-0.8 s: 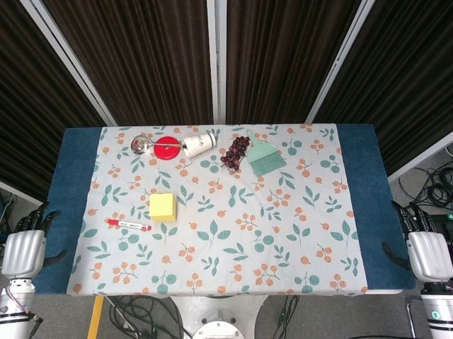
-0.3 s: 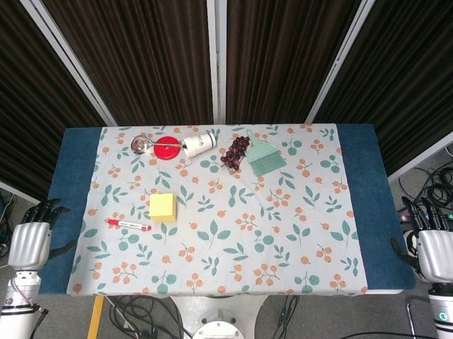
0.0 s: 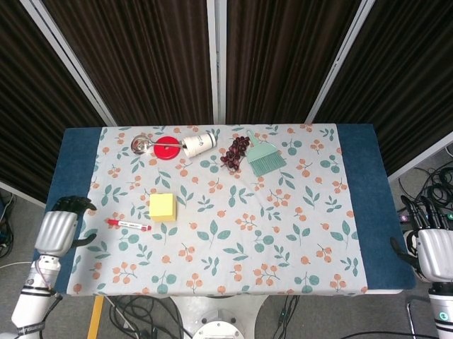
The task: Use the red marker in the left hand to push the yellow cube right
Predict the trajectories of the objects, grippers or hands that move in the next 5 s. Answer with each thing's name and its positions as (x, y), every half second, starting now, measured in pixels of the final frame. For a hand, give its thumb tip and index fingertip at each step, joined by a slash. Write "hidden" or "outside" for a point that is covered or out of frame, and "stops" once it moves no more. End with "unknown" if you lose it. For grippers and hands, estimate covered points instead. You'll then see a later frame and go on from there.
red and white marker: (130, 225) (130, 225) (130, 225) (130, 225) (130, 225) (130, 225) (130, 225) (129, 225) (127, 224) (111, 217) (128, 211)
left robot hand: (96, 235)/(96, 208) (114, 234)/(117, 211) (126, 232)/(130, 214) (131, 231)/(134, 217) (133, 230)/(135, 219) (133, 229)/(135, 220) (133, 229)/(134, 220) (133, 229)/(134, 220) (130, 227)/(131, 219) (115, 221)/(115, 213) (133, 216)/(134, 207)

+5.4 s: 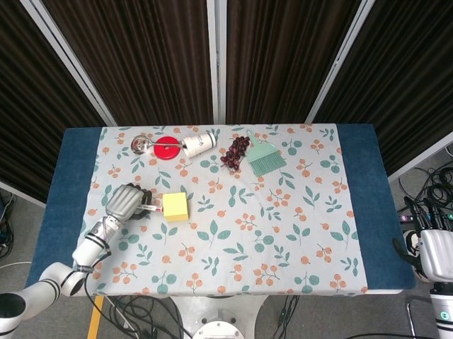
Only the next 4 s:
red and white marker: (142, 206) (161, 203) (177, 198) (170, 199) (179, 199) (198, 198) (203, 195) (185, 199) (174, 203)
yellow cube: (176, 206) (194, 204) (210, 201) (207, 201) (214, 201) (231, 201) (241, 202) stops
left robot hand: (147, 211)/(149, 203) (166, 208)/(167, 199) (180, 202)/(183, 194) (174, 204)/(176, 196) (182, 203)/(184, 195) (201, 202)/(204, 195) (206, 200)/(209, 192) (187, 203)/(190, 194) (160, 200)/(166, 180)
right robot hand: (394, 239)/(405, 197) (397, 241)/(409, 199) (399, 240)/(411, 199) (398, 240)/(410, 199) (399, 240)/(412, 199) (401, 241)/(413, 200) (403, 241)/(415, 201) (399, 241)/(412, 200) (397, 240)/(409, 198)

